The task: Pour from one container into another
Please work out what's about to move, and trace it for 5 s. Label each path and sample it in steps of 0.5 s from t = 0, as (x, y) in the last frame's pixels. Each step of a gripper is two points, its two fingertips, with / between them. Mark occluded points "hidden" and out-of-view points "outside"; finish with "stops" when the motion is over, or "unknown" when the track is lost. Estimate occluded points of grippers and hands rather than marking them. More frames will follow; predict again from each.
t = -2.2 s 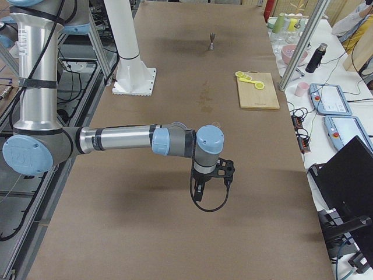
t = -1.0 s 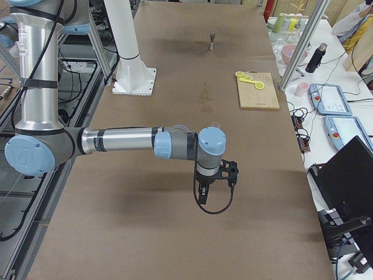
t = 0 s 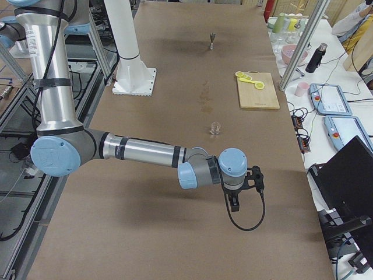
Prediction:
robot's left gripper: outside/(208, 3) outside/(208, 3) outside/(208, 3) outside/(208, 3) outside/(208, 3) outside/(208, 2) outside/(208, 2) (205, 2)/(210, 6) (208, 6)/(213, 9) (206, 12)/(211, 15) (202, 19)/(207, 23)
robot's right gripper: (230, 184)/(234, 205) (237, 168)/(244, 189) (244, 154)/(252, 174) (244, 149)/(252, 168) (239, 146)/(246, 166) (222, 140)/(233, 156) (223, 143)/(238, 155) (224, 148)/(239, 160) (215, 143)/(229, 154) (212, 138)/(227, 145) (209, 130)/(224, 135)

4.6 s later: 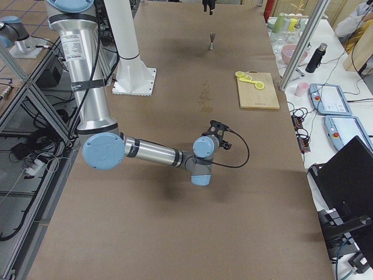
robot's left gripper: (205, 13)/(210, 16) (202, 20)/(207, 24) (201, 20)/(205, 23) (199, 20)/(204, 23) (197, 23)/(201, 27) (198, 24)/(201, 28) (197, 26)/(200, 31) (195, 29)/(198, 33) (194, 28)/(196, 34) (197, 29)/(199, 36) (199, 29)/(202, 36)
robot's right gripper: (212, 136)/(227, 143) (208, 129)/(223, 134) stops

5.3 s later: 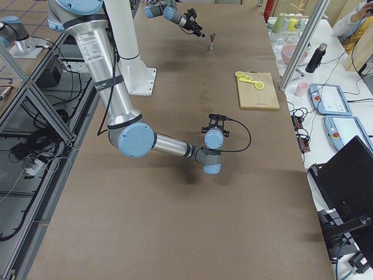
robot's left gripper: (202, 30)/(204, 36) (203, 31)/(206, 37) (203, 33)/(206, 38) (204, 36)/(207, 42) (205, 39)/(208, 46) (205, 40)/(208, 46) (206, 39)/(208, 46) (207, 38)/(210, 44) (208, 38)/(210, 44) (209, 38)/(211, 44) (210, 39)/(213, 45)

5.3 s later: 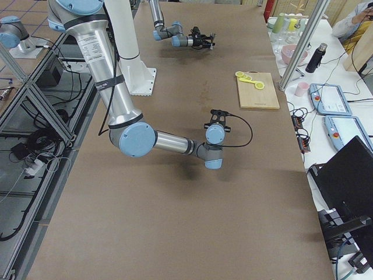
robot's left gripper: (211, 38)/(214, 44) (212, 38)/(215, 44) (214, 38)/(216, 42) (214, 38)/(217, 41) (214, 39)/(217, 43) (215, 40)/(217, 43) (216, 41)/(217, 42) (216, 39)/(217, 40) (218, 37)/(219, 39) (219, 43)/(220, 45) (222, 47)/(222, 49)
robot's right gripper: (214, 125)/(222, 126) (219, 119)/(227, 120) (223, 112)/(231, 113) (224, 102)/(233, 103) (223, 88)/(232, 89) (218, 77)/(226, 78) (215, 75)/(223, 77) (214, 76)/(222, 78) (213, 78)/(221, 79) stops

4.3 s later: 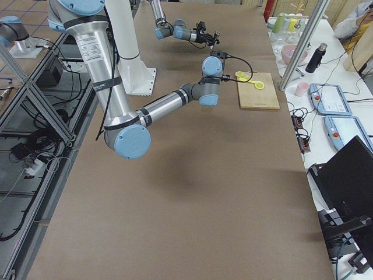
steel jigger: (214, 40) (215, 44) (216, 48) (216, 52) (210, 56) (204, 59) hidden hidden hidden hidden hidden
robot's left gripper: (218, 42)/(219, 43) (222, 46)/(222, 48) (223, 53)/(222, 55) (220, 57)/(218, 59) (216, 60)/(214, 61) (207, 66)/(205, 67) (205, 68)/(203, 69) (206, 71)/(203, 72) (204, 73)/(202, 74) (200, 73)/(198, 74) (200, 75)/(197, 76)
robot's right gripper: (213, 78)/(221, 80) (213, 79)/(221, 81) (213, 80)/(221, 82) (213, 82)/(221, 84) (212, 84)/(220, 86) (212, 85)/(220, 87) (211, 85)/(220, 86) (203, 78)/(211, 78) (201, 75)/(210, 75) (206, 74)/(214, 74) (206, 73)/(214, 73)

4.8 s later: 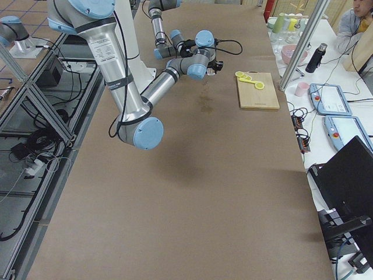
small clear glass cup: (211, 71) (207, 70) (204, 69) (201, 68) (199, 68) (199, 68) (199, 68) (201, 67) stops
robot's right gripper: (207, 73)/(215, 73) (204, 73)/(212, 72) (200, 73)/(208, 72) (197, 72)/(205, 71) (196, 71)/(204, 70) (195, 72)/(203, 70) (196, 72)/(204, 71) (197, 72)/(205, 71) (199, 73)/(206, 71) stops

